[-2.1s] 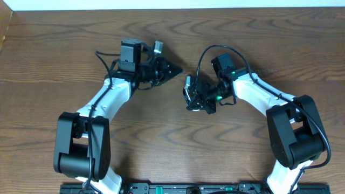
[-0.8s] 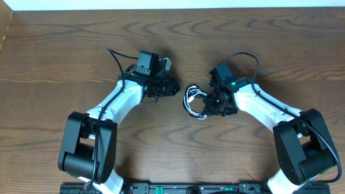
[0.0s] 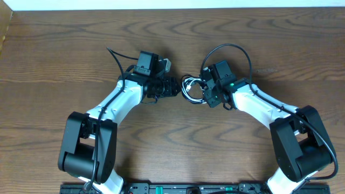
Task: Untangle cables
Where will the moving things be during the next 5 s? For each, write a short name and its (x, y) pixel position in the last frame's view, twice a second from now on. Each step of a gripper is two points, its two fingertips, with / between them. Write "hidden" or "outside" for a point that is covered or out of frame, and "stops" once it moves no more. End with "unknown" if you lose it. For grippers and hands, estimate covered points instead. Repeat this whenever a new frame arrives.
black cable: (194, 89) (190, 89) (194, 93) (197, 97) (198, 97) (198, 97) (197, 98) (197, 100) (202, 97) (201, 98) (198, 100)
white cable: (194, 90) (190, 90) (193, 94) (197, 97) (199, 97) (201, 98) (199, 99) (198, 101) (204, 97) (202, 98) (199, 100)
robot's left gripper: (171, 90)/(181, 89) (172, 78)/(182, 77) (177, 79)/(183, 78) (184, 90)/(185, 90) (176, 99)/(177, 98) (156, 95)/(164, 91) (174, 96)/(187, 93) (181, 101)/(182, 100) (168, 98)/(176, 96) (181, 98)/(191, 95) (182, 103)/(183, 103)
robot's right gripper: (207, 96)/(212, 92) (200, 102)/(208, 99) (202, 101)/(211, 98) (209, 100)/(217, 98) (212, 97)/(219, 94) (215, 95)/(222, 92) (213, 96)/(218, 93) (213, 96)/(218, 93) (216, 94)/(221, 91) (213, 95)/(219, 92) (209, 97)/(214, 94)

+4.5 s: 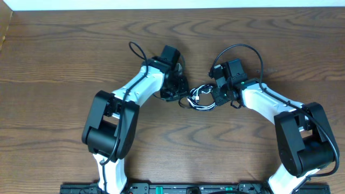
black cable: (201, 98) (198, 100) (195, 102) (199, 102) stops
robot's left gripper: (181, 98)/(191, 95) (182, 103)/(183, 103) (181, 101)/(182, 101) (172, 102)/(173, 102) (153, 97)/(158, 97) (166, 94)/(175, 92) (152, 93)/(163, 91) (135, 94)/(158, 88) stops
robot's right gripper: (213, 95)/(219, 92) (209, 97)/(214, 94) (205, 100)/(212, 95) (210, 99)/(215, 96) (218, 97)/(224, 93) (212, 94)/(223, 87) (205, 94)/(215, 87) (205, 87)/(205, 87) (207, 75)/(207, 75) stops

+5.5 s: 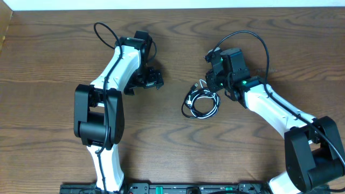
black cable: (200, 103) (200, 103) (200, 103) (199, 102) (194, 102) (189, 101) (187, 101) (187, 101) (188, 101) (194, 98) (210, 92)
white cable: (202, 101) (202, 101) (202, 102) (202, 101) (196, 101) (191, 100) (189, 100) (189, 100) (190, 96) (196, 88) (209, 87)
robot's right gripper: (207, 75)/(208, 74) (204, 84)/(216, 78) (203, 98)/(225, 91) (215, 101)/(218, 102) (200, 105)/(204, 106) (195, 103)/(203, 105) (199, 93)/(208, 94) (194, 95)/(205, 93) (193, 88)/(193, 88) (200, 70)/(200, 70) (208, 71)/(208, 71)

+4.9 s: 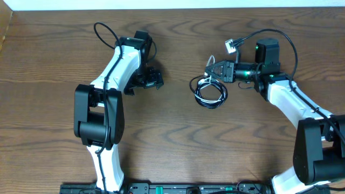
robot's right gripper: (206, 69)/(206, 69) (218, 75)/(224, 76) (218, 73)/(230, 74) (204, 91)/(211, 87) (198, 98)/(202, 92) (202, 99)/(204, 97) (202, 101)/(204, 98) (203, 102)/(203, 102) (201, 102)/(201, 101) stops

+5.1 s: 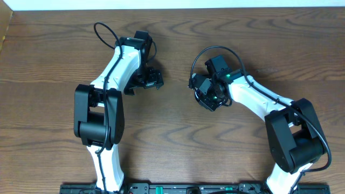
black cable: (210, 92) (210, 92) (209, 93) (208, 94) (208, 94) (208, 95) (208, 95) (208, 95) (208, 95) (198, 102) (188, 108)
white cable: (211, 91) (211, 91) (210, 93) (210, 94) (210, 95) (210, 95) (210, 95) (210, 95) (208, 96) (198, 101) (187, 107)
robot's right gripper: (200, 104)/(202, 101) (202, 102)/(202, 102) (199, 101)/(199, 101) (198, 91)/(198, 91) (193, 96)/(198, 90) (199, 102)/(204, 96) (196, 103)/(200, 97) (200, 104)/(201, 102) (199, 105)/(199, 105) (188, 107)/(188, 107) (183, 80)/(183, 80)

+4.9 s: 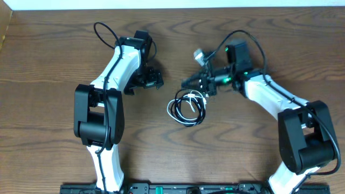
black cable: (188, 108) (188, 108) (188, 108) (188, 108) (188, 108) (186, 109) (179, 107) (180, 96) (186, 93) (192, 79) (207, 75)
white cable: (187, 107) (187, 107) (187, 107) (187, 107) (187, 107) (186, 107) (182, 102) (181, 84) (189, 72) (195, 45) (208, 31)
robot's right gripper: (182, 86)/(182, 86) (180, 89)/(180, 86) (174, 117)/(180, 110) (174, 127)/(181, 116) (171, 133)/(177, 118) (178, 125)/(178, 125) (175, 101)/(175, 101) (178, 73)/(178, 73) (185, 49)/(185, 49) outside outside

